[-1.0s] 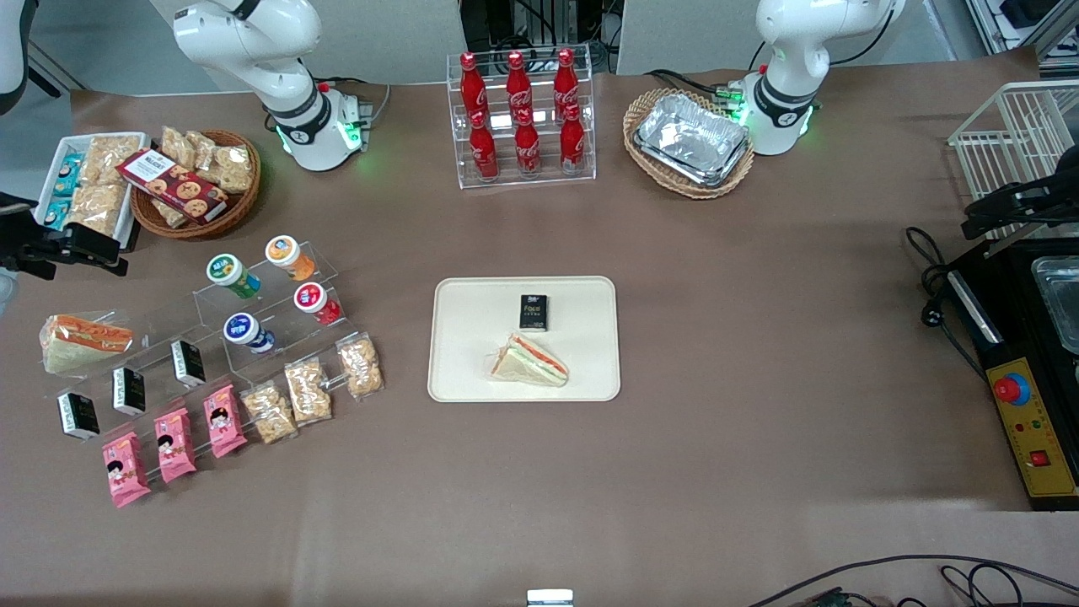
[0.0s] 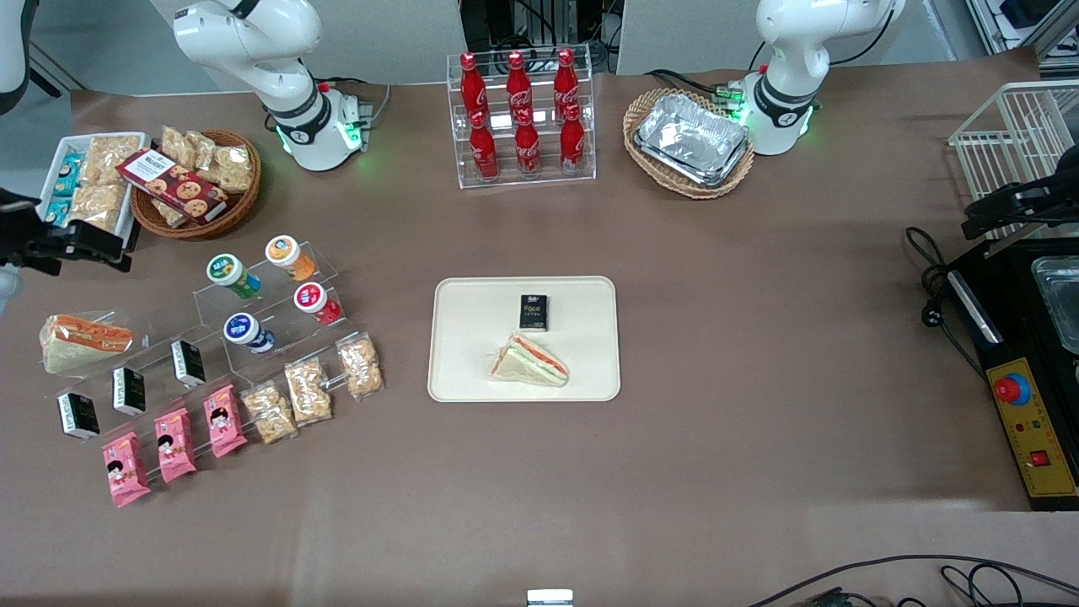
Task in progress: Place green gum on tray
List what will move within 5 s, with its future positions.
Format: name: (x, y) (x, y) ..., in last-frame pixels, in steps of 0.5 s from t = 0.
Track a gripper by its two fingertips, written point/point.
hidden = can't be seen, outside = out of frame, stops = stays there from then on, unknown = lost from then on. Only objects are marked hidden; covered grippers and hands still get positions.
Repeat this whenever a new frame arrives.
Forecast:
green gum bottle with white lid: (233, 275) (233, 275) (233, 275) (233, 275) (233, 275) (233, 275) (233, 275) (233, 276) (229, 278) (217, 253) (276, 252)
gripper: (66, 270)/(128, 266) (100, 242)/(157, 238) (125, 245)/(179, 240) (152, 251)/(203, 245) (178, 261)/(227, 255) (197, 267)/(244, 262) (208, 271)/(249, 267) (214, 278)/(251, 276) (219, 279)/(247, 278) (186, 250)/(219, 248) (268, 227)/(302, 230)

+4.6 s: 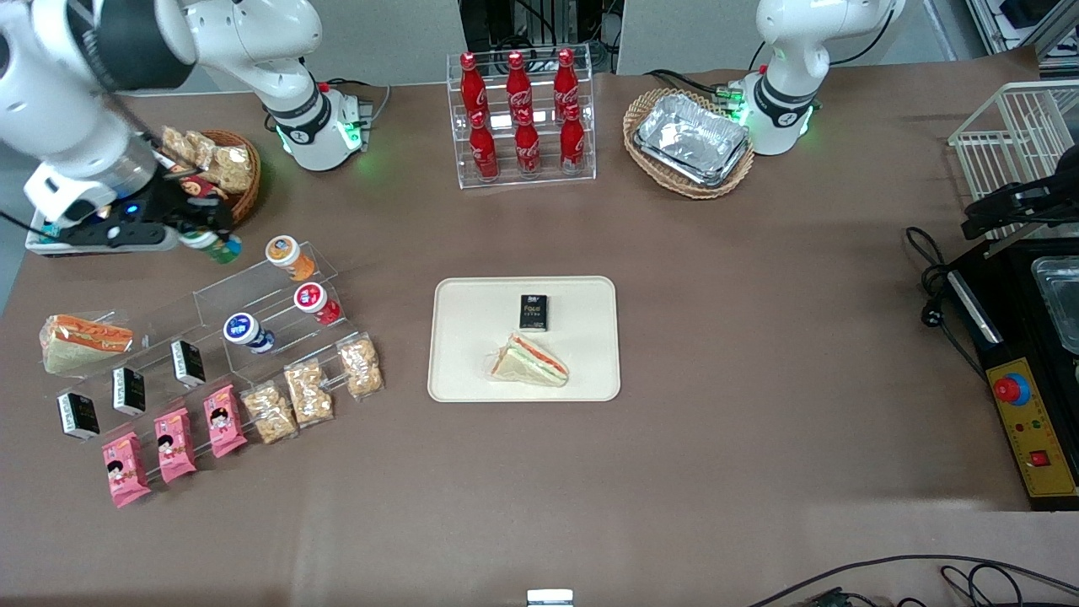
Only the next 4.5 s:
green gum bottle with white lid: (212, 243) (300, 256) (375, 274) (421, 304) (447, 310) (456, 307) stops
gripper: (194, 238)/(228, 237) (294, 231)/(327, 235) (366, 264)/(396, 270) (410, 298)/(436, 305) (440, 301)/(465, 308) (447, 302)/(472, 308) (445, 299)/(482, 310) (400, 286)/(446, 298) (229, 286)/(286, 295) (55, 293)/(120, 296)

